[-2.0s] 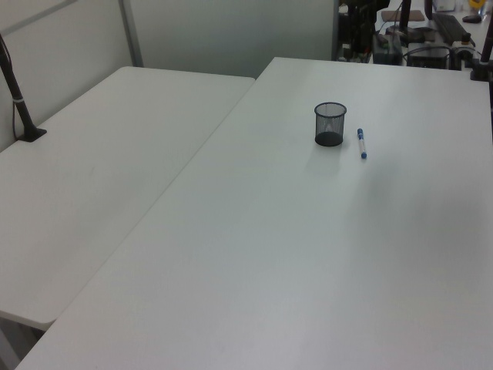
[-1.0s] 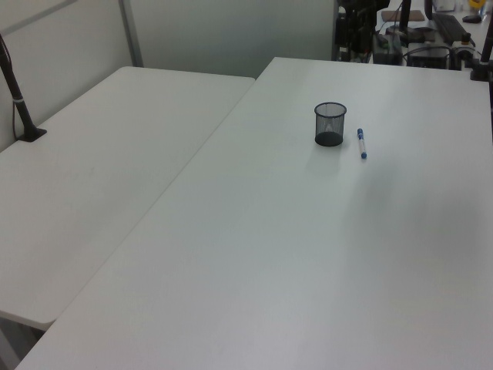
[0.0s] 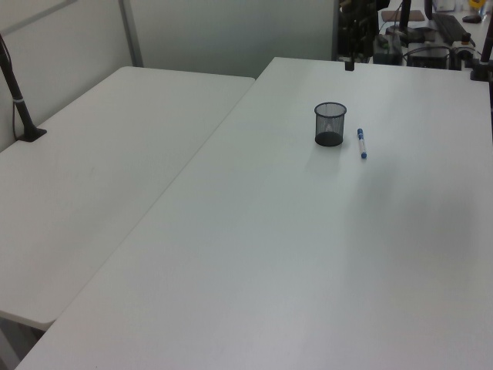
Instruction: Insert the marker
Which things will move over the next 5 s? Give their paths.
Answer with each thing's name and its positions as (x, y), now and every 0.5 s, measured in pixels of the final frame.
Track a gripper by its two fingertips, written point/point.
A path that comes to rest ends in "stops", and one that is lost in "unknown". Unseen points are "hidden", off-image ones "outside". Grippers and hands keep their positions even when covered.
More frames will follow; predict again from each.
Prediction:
gripper: (368, 57)/(351, 71) (379, 68)/(360, 80) (376, 90)/(351, 99) (387, 98)/(361, 103) (387, 109)/(364, 110) (381, 119)/(364, 119) (372, 130)/(358, 131) (369, 131)/(356, 131) (366, 131)/(352, 132) (363, 134)/(353, 135) (361, 135)/(356, 135)

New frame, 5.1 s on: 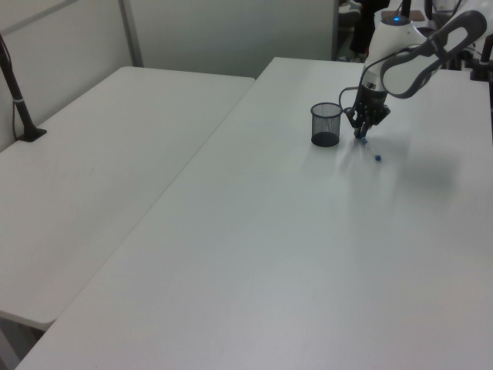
blue and white marker: (370, 147) (381, 111) (350, 56) (326, 57) (318, 70) (315, 81) (313, 91) (317, 88) (320, 97) (320, 112) (322, 115)
gripper: (363, 136)/(358, 136) (371, 104)/(366, 104) (333, 43)/(329, 43) (309, 40)/(305, 42) (301, 52)/(297, 55) (299, 65)/(295, 68) (298, 68)/(295, 69) (303, 68)/(299, 70) (307, 68)/(304, 70) (310, 67)/(300, 72) (317, 60)/(295, 64)

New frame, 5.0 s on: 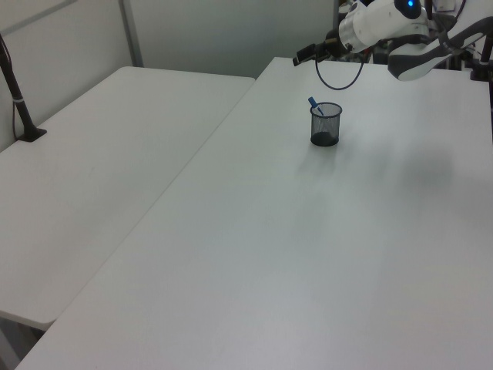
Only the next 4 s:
gripper: (316, 60)/(295, 63) (309, 63)/(286, 62) (309, 52)/(285, 48) (309, 55)/(282, 48) (308, 64)/(277, 59) (324, 76)/(298, 86) (357, 64)/(342, 77) (384, 56)/(369, 69) (384, 53)/(366, 64)

